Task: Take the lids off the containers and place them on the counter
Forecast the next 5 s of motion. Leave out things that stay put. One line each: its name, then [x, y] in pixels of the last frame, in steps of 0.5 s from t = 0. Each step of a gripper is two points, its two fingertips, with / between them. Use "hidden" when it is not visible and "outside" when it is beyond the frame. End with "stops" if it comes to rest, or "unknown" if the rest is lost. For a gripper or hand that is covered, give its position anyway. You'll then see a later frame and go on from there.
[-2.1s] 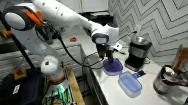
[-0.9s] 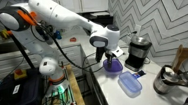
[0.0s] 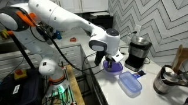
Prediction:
purple lid: [113, 66] [113, 66] [113, 66] [113, 65] [114, 65] [114, 65] [114, 64] [114, 62] [111, 60] [105, 62] [99, 65]
gripper: [109, 70]/[110, 64] [109, 72]/[110, 64] [109, 73]/[110, 66] [109, 73]/[110, 68] [110, 73]/[111, 68] [110, 71]/[110, 69] [110, 71]/[110, 70] [111, 68]/[111, 67] [110, 65]/[110, 64] [101, 63]/[101, 62] [93, 66]/[93, 65]

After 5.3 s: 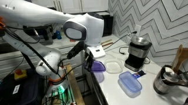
purple lid: [95, 66] [97, 71] [99, 76] [100, 78] [101, 78] [102, 78] stops
gripper: [89, 72]/[89, 71] [91, 77]/[91, 76] [94, 82]/[95, 81] [97, 85]/[97, 84] [97, 85]/[97, 84] [98, 85]/[98, 84] [98, 86]/[99, 83] [104, 85]/[105, 76] [106, 83]/[107, 74] [118, 90]/[120, 78] [127, 95]/[128, 82]

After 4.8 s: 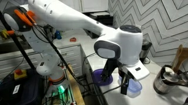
light blue rectangular lid: [130, 82] [130, 82] [130, 82] [130, 82] [131, 82] [132, 81] [133, 81] [131, 82] [123, 94] [117, 103] [117, 102]
gripper: [124, 93]/[125, 80] [130, 95]/[131, 82] [132, 94]/[132, 87] [132, 93]/[132, 88] [132, 95]/[132, 86] [133, 92]/[133, 90] [134, 91]/[134, 90] [135, 91]/[135, 89] [124, 100]/[124, 99] outside outside

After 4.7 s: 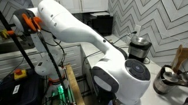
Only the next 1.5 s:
light blue rectangular lid: [116, 104] [118, 100] [119, 99] [119, 99]
gripper: outside outside outside [125, 100]/[124, 87]

